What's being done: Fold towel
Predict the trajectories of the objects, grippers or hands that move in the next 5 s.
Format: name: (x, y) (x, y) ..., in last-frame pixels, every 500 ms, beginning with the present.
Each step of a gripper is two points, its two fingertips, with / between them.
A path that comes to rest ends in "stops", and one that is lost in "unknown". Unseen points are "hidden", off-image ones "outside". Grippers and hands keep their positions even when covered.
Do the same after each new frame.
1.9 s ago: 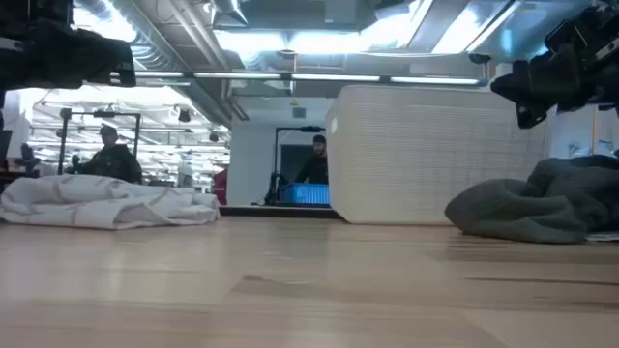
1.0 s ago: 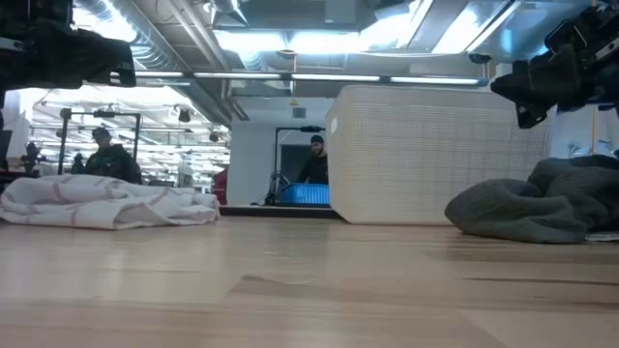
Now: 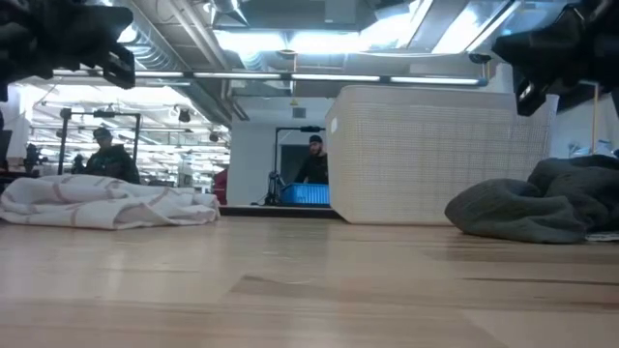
dark grey towel: (556, 200) (556, 200) (556, 200) (556, 200) (556, 200) (556, 204) (532, 198) (416, 164) (403, 174) (390, 183) (382, 184)
left gripper: (133, 14)/(126, 17) (175, 42)/(170, 44) (191, 31)/(186, 34) (207, 20)/(202, 24) (222, 10)/(218, 14) (222, 12)/(218, 15) (223, 1)/(218, 4) outside outside outside (250, 59)/(244, 63)
right gripper: (491, 46)/(499, 44) (478, 5)/(486, 3) (490, 50)/(499, 47) (503, 95)/(512, 92) (516, 140)/(524, 136) (566, 191)/(578, 191) (516, 153)/(522, 153) (371, 29)/(375, 33) (438, 81)/(448, 82) (504, 133)/(521, 132) (527, 144)/(546, 142)

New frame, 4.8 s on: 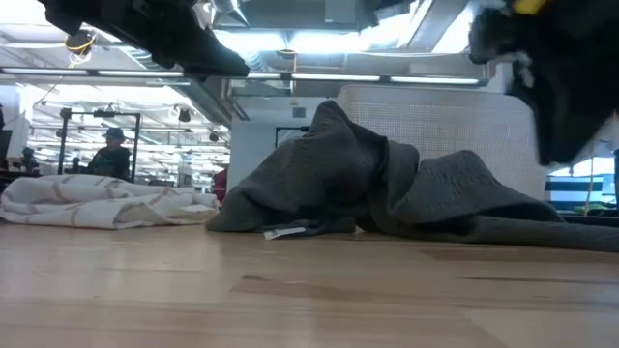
dark grey towel: (382, 189) (382, 178) (382, 168) (355, 156) (320, 145) (321, 142) (321, 140) (322, 138) (318, 132) (285, 107) (237, 95)
left gripper: (249, 69)/(243, 73) (253, 44)/(246, 48) (257, 19)/(250, 24) (282, 19)/(275, 25) (317, 41)/(312, 48) (331, 69)/(330, 80) (317, 73)/(332, 84) (310, 72)/(322, 78) (311, 72)/(316, 74) outside outside
right gripper: (544, 164)/(565, 161) (503, 113)/(518, 113) (462, 62)/(471, 64) (412, 25)/(418, 28) (368, 4)/(373, 6) (367, 3)/(373, 4) (364, 1)/(370, 3) (363, 1)/(369, 3) (363, 3)/(368, 5) outside outside

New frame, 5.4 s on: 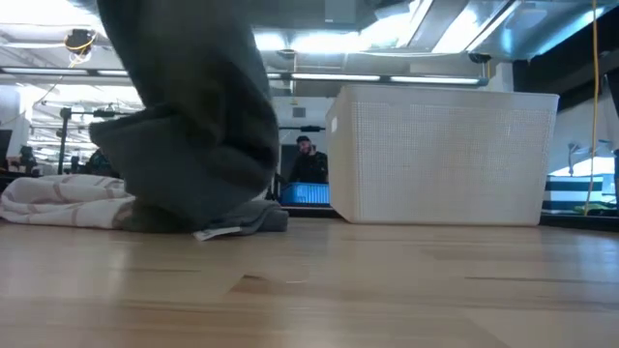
dark grey towel: (198, 106) (188, 118) (206, 108) (215, 106) (212, 103) (211, 102) (242, 113) (281, 144) (304, 177) stops
left gripper: outside outside outside outside outside outside outside outside (223, 124)/(245, 122) (143, 74)/(152, 71) (131, 108)/(143, 101)
right gripper: outside outside (296, 9)/(298, 35) (266, 7)/(270, 32) (265, 18)/(278, 47) (264, 25)/(272, 40) (326, 13)/(330, 19) (404, 47)/(408, 52) (453, 105)/(457, 111) (451, 116)/(455, 122) (446, 118)/(450, 124)

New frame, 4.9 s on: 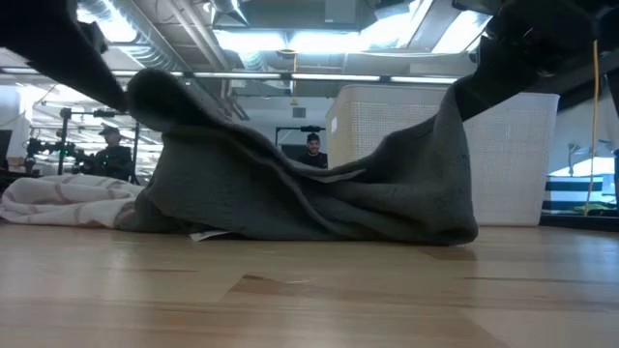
dark grey towel: (300, 179) (302, 177) (304, 176) (304, 178) (288, 149) (275, 87) (332, 65) (340, 51) (326, 40) (311, 29) (299, 38)
left gripper: (124, 111)/(135, 104) (160, 95)/(171, 86) (189, 101)/(200, 89) (211, 121)/(216, 117) (203, 120)/(208, 116) outside outside outside outside outside outside

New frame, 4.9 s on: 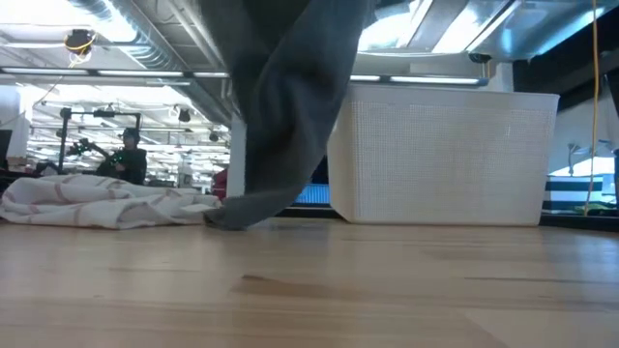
dark grey towel: (285, 34) (355, 55) (376, 71) (326, 79) (276, 87) (289, 113) (302, 139) (286, 146) (228, 124) (192, 116) (190, 128)

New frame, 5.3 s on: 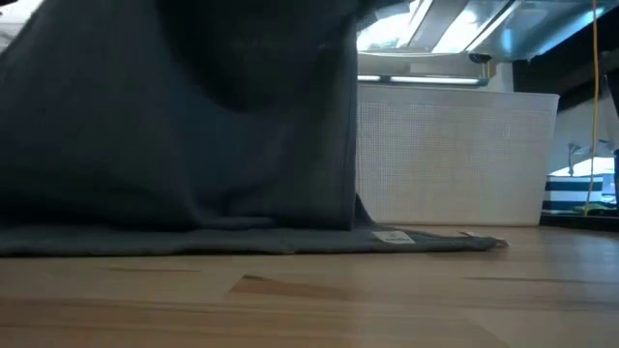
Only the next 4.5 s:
dark grey towel: (189, 135) (194, 149) (199, 163) (200, 176) (189, 184) (189, 198) (190, 207) (193, 210) stops
left gripper: outside outside outside (70, 32)/(77, 29) (4, 35)/(10, 31) outside outside outside outside outside
right gripper: (348, 20)/(353, 23) (353, 48)/(358, 51) (358, 76)/(363, 79) (369, 105)/(375, 108) (399, 141)/(405, 144) (416, 192)/(422, 194) (441, 236)/(448, 238) (457, 231)/(468, 233) (447, 215)/(466, 219) (401, 228)/(417, 232)

